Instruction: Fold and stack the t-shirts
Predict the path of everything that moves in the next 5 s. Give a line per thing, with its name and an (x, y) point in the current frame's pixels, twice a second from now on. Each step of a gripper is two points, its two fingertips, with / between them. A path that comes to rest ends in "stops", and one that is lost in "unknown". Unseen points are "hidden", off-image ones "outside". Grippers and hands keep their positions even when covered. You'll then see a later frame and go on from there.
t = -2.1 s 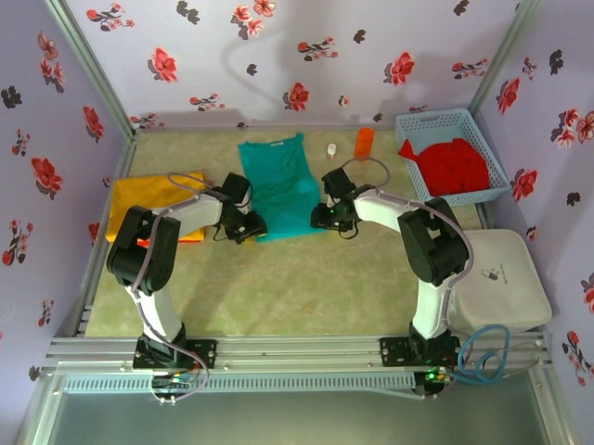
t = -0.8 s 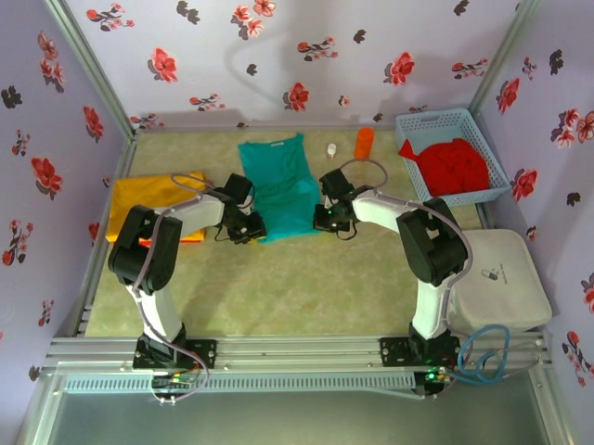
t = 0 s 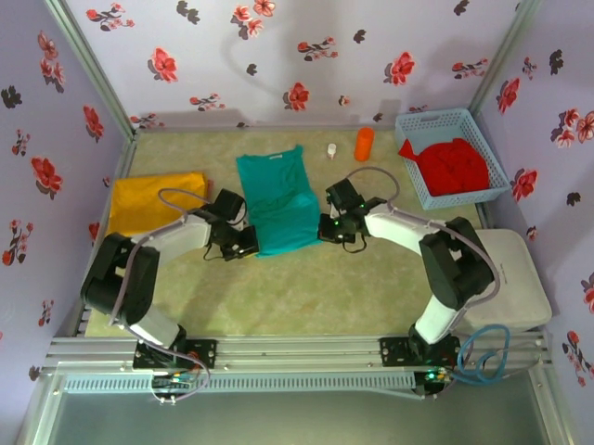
teal t-shirt: (278, 202) (277, 219) (276, 220) (276, 212) (276, 211) (276, 210) (277, 208) (276, 204) (275, 200) (273, 196) (272, 194)
robot's left gripper: (256, 252)/(256, 252) (254, 267)/(254, 267) (250, 259)/(250, 259) (248, 244)/(248, 244) (245, 225)/(245, 225) (239, 220)/(239, 220) (238, 206)/(238, 206) (237, 198)/(237, 198) (235, 188)/(235, 188) (214, 183)/(226, 174) (225, 220)/(238, 211)
robot's right gripper: (322, 237)/(322, 237) (324, 250)/(324, 250) (325, 236)/(325, 236) (324, 216)/(324, 216) (321, 199)/(321, 199) (312, 189)/(312, 189) (310, 179)/(310, 179) (306, 170)/(306, 170) (300, 166)/(300, 166) (291, 152)/(308, 162) (304, 186)/(325, 195)

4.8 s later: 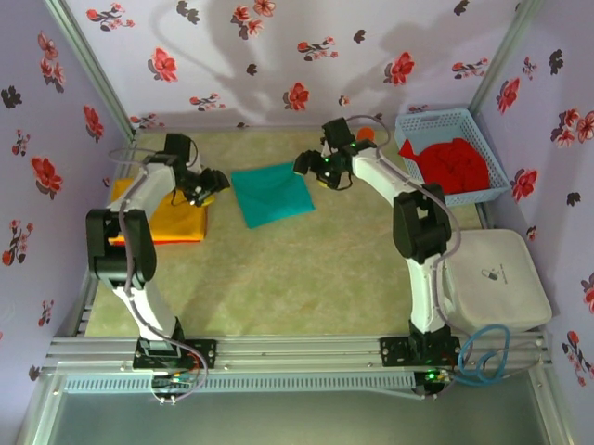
teal t-shirt: (272, 194) (272, 194) (271, 194) (273, 197) (281, 212) (286, 222) (287, 224) (286, 223) stops
robot's left gripper: (214, 198)/(227, 189) (237, 221)/(248, 214) (245, 218)/(250, 214) (247, 218)/(247, 218) (251, 232)/(251, 232) (247, 244)/(255, 240) (249, 205)/(256, 201) (267, 205)/(272, 200) (270, 206)/(274, 202) (265, 203)/(267, 199) (250, 200)/(255, 195)
robot's right gripper: (297, 172)/(317, 182) (308, 193)/(325, 199) (304, 203)/(314, 207) (310, 210)/(310, 210) (320, 227)/(320, 227) (322, 238)/(330, 242) (305, 196)/(323, 205) (291, 186)/(305, 199) (288, 184)/(302, 196) (289, 187)/(305, 198) (289, 182)/(307, 194)

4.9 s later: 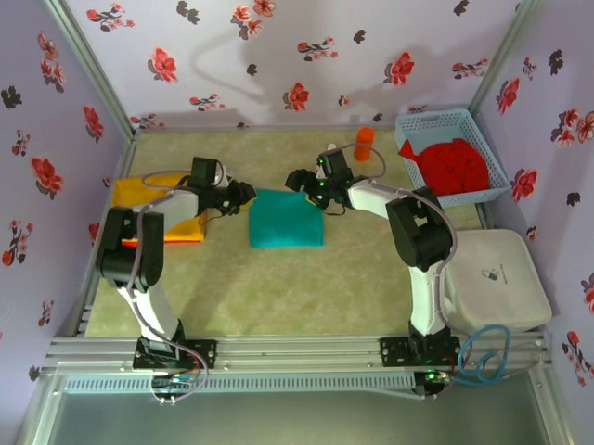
teal t-shirt: (286, 219) (287, 219) (287, 219) (291, 220) (295, 221) (296, 222) (296, 222) (296, 222) (301, 221) (279, 220) (218, 203)
robot's left gripper: (252, 202)/(256, 197) (263, 215)/(270, 212) (263, 244)/(271, 241) (264, 245)/(269, 243) (232, 228)/(250, 222) (244, 227)/(262, 220) (257, 225)/(272, 220) (263, 226)/(274, 222) (273, 223)/(274, 223) (251, 214)/(252, 214) (211, 189)/(213, 189)
robot's right gripper: (289, 185)/(306, 197) (285, 187)/(302, 202) (284, 214)/(300, 229) (284, 217)/(302, 229) (294, 213)/(314, 223) (314, 197)/(334, 209) (319, 206)/(340, 218) (321, 205)/(341, 217) (324, 205)/(343, 218) stops

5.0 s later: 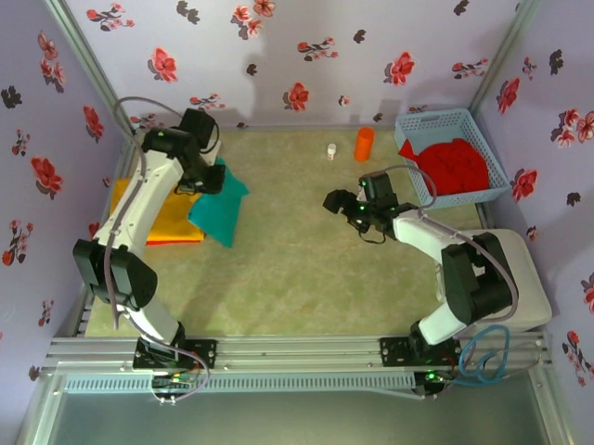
teal t-shirt: (218, 203) (194, 193) (180, 185) (177, 183) (185, 184) (193, 174) (192, 178) (186, 185) (178, 191) (169, 195) (162, 196)
robot's left gripper: (212, 189)/(213, 190) (176, 180)/(178, 180) (170, 171)/(172, 171) (162, 171)/(164, 171) (172, 170)/(174, 170) (177, 162)/(178, 162) (184, 163)/(185, 163) (169, 170)/(171, 170) (162, 178)/(164, 178) (153, 181)/(155, 181) (133, 184)/(135, 184)

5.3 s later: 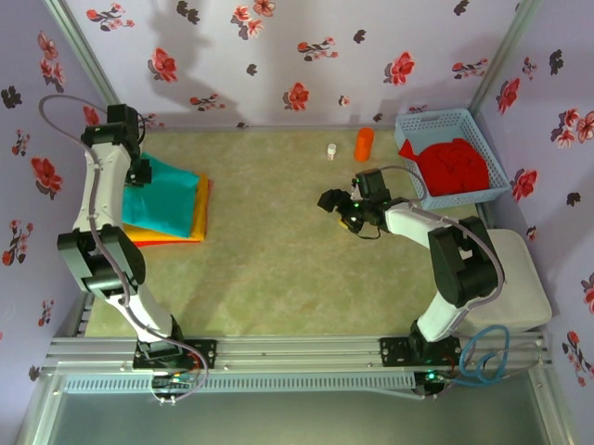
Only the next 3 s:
robot's left gripper: (125, 185)/(132, 185) (106, 188)/(138, 187) (126, 184)/(162, 176) (144, 209)/(176, 201) (151, 213)/(183, 206) (154, 211)/(186, 204) (154, 209)/(186, 203)
robot's right gripper: (321, 206)/(338, 220) (321, 208)/(338, 222) (329, 200)/(354, 213) (374, 205)/(407, 209) (399, 214)/(434, 218) (404, 213)/(437, 219) (398, 202)/(431, 206)

